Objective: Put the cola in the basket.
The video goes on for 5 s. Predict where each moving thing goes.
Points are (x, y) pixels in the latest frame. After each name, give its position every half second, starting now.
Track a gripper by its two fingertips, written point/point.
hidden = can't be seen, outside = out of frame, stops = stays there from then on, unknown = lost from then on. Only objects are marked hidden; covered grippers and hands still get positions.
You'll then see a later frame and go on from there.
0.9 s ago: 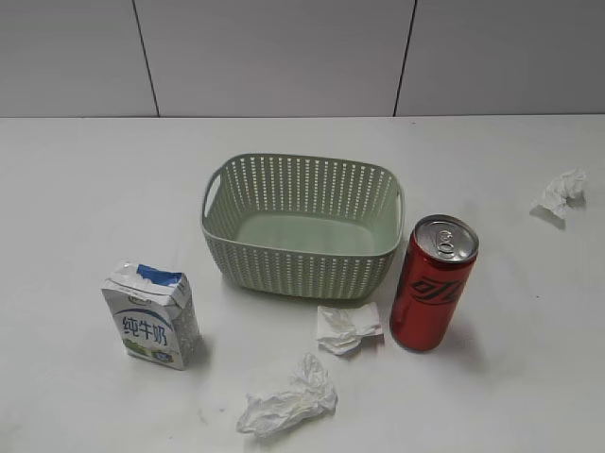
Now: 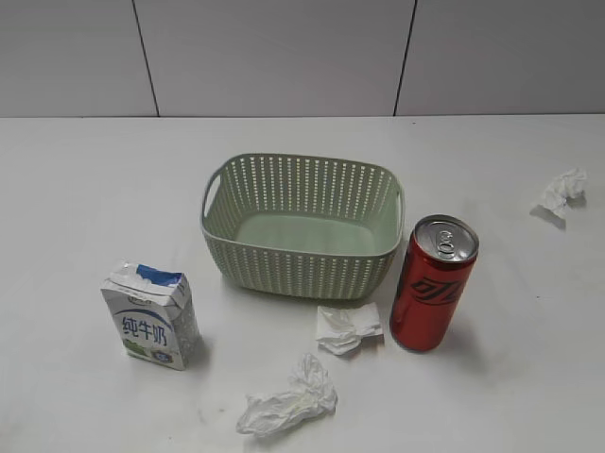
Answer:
red cola can: (432, 283) (432, 283) (432, 283) (432, 283) (432, 283) (432, 283) (432, 283) (431, 279) (425, 246) (407, 133) (282, 94)
robot's left gripper: outside outside outside (221, 68)/(264, 101) (400, 158)/(454, 213) (423, 212)/(473, 268) (425, 239)/(470, 292) (423, 258)/(458, 301) (424, 221)/(462, 265) (399, 95)/(441, 135) (265, 62)/(302, 87)

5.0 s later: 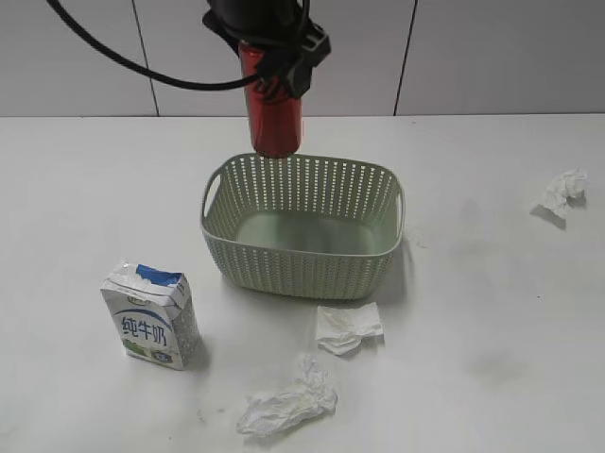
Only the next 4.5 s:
red cola can: (271, 92) (299, 186) (300, 199) stops
robot's left gripper: (263, 67)/(300, 92) (287, 168)/(322, 191) (290, 183)/(324, 206) (286, 124)/(331, 150) (170, 67)/(218, 88) (13, 77)/(69, 89) outside outside outside outside

